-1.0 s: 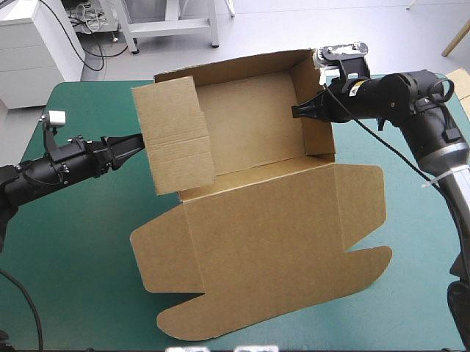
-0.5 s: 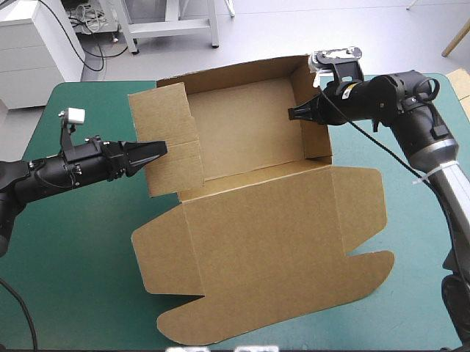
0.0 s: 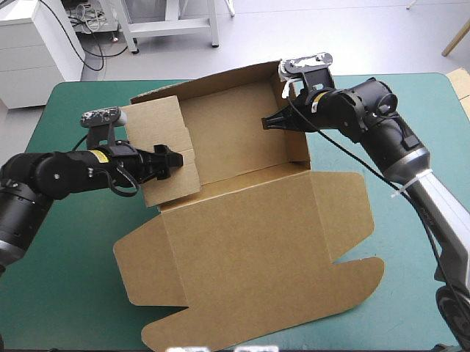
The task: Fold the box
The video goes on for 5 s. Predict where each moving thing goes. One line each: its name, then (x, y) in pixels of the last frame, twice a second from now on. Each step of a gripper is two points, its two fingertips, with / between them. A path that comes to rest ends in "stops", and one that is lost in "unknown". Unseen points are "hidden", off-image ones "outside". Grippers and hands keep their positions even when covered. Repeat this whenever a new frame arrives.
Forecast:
brown cardboard box: (245, 205) (245, 205) (245, 207) (244, 219) (255, 237) (253, 242) stops
left gripper: (178, 157)/(178, 161) (166, 153)/(164, 156) (158, 150)/(153, 151) (170, 153)/(166, 153) (191, 170)/(186, 170) (193, 177)/(184, 177) (207, 180)/(176, 178) (205, 147)/(191, 135) (185, 145)/(188, 137) (145, 202)/(148, 219) (105, 258)/(108, 301)
right gripper: (283, 122)/(289, 122) (284, 124)/(289, 123) (287, 127)/(292, 126) (300, 140)/(305, 139) (308, 160)/(313, 160) (302, 171)/(312, 170) (288, 178)/(323, 174) (286, 151)/(302, 137) (287, 138)/(291, 119) (286, 157)/(307, 145) (284, 176)/(322, 171)

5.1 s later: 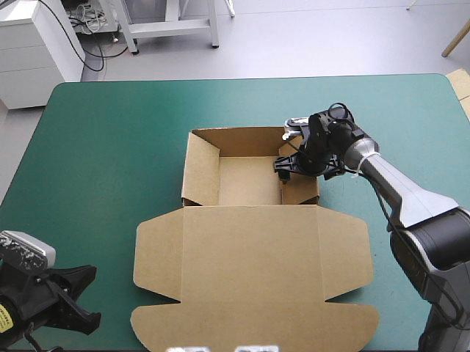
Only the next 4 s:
brown cardboard box: (252, 241) (252, 241) (280, 231) (314, 218) (349, 205) (358, 201) stops
left gripper: (96, 271)/(100, 318) (96, 271)/(100, 318) (96, 271)/(100, 318) (96, 271)/(100, 318) (96, 271)/(100, 318) (96, 271)/(100, 318) (96, 276)/(101, 328) (97, 283)/(102, 341) (97, 288)/(103, 351)
right gripper: (284, 180)/(325, 177) (302, 178)/(312, 177) (335, 169)/(340, 169) (371, 160)/(376, 160) (408, 150)/(413, 150) (402, 145)/(429, 149) (390, 188)/(423, 178) (379, 253)/(407, 220) (371, 300)/(395, 252)

